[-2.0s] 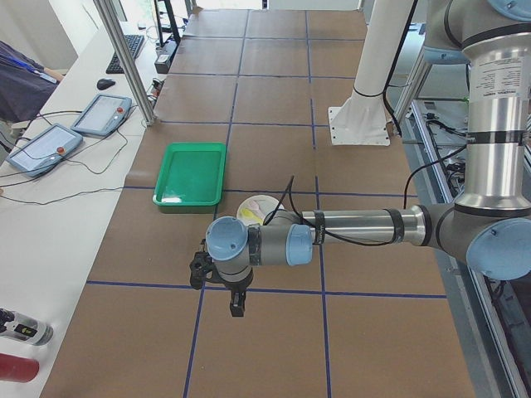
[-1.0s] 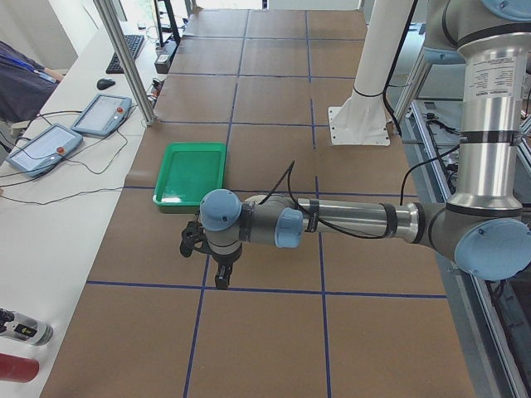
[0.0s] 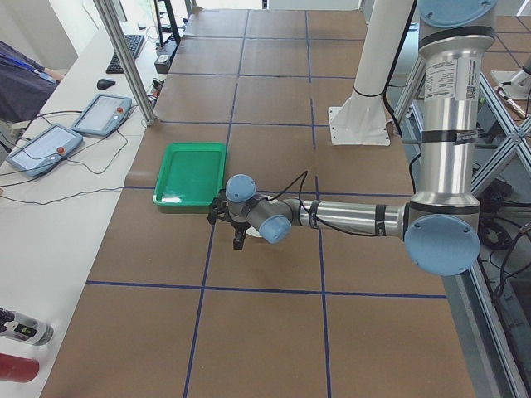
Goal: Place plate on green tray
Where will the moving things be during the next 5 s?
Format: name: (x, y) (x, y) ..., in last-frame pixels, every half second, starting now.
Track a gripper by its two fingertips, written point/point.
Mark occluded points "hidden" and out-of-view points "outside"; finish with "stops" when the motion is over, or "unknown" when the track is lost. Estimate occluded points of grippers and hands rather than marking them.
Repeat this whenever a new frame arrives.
white plate with yellow utensil: (261, 216) (261, 216) (261, 216) (261, 216) (261, 216) (263, 211) (265, 206) (257, 192) (231, 182) (205, 171) (193, 167)
black robot gripper: (237, 249)/(239, 242) (240, 245)/(241, 239) (241, 243)/(243, 237) (242, 241)/(244, 237) (242, 240)/(244, 236) (245, 237)/(247, 233) (248, 234)/(250, 230) (240, 220)/(241, 216) (214, 204)/(216, 201) (189, 188)/(191, 185) (178, 183)/(179, 180)

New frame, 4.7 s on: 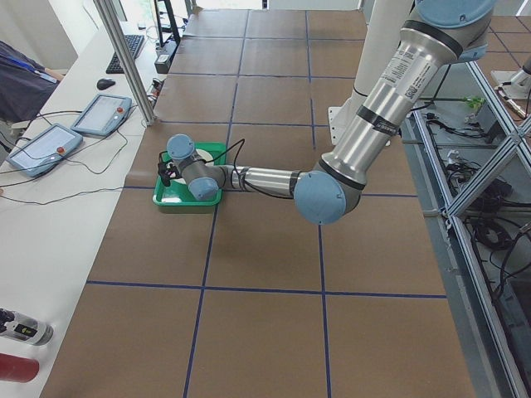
black robot gripper: (178, 182)/(180, 178) (178, 184)/(179, 181) (178, 185)/(179, 180) (178, 183)/(180, 178) (179, 182)/(181, 177) (181, 182)/(182, 177) (188, 216)/(190, 210) (196, 256)/(199, 250) (211, 275)/(213, 268) (226, 291)/(227, 283) (241, 306)/(242, 298)

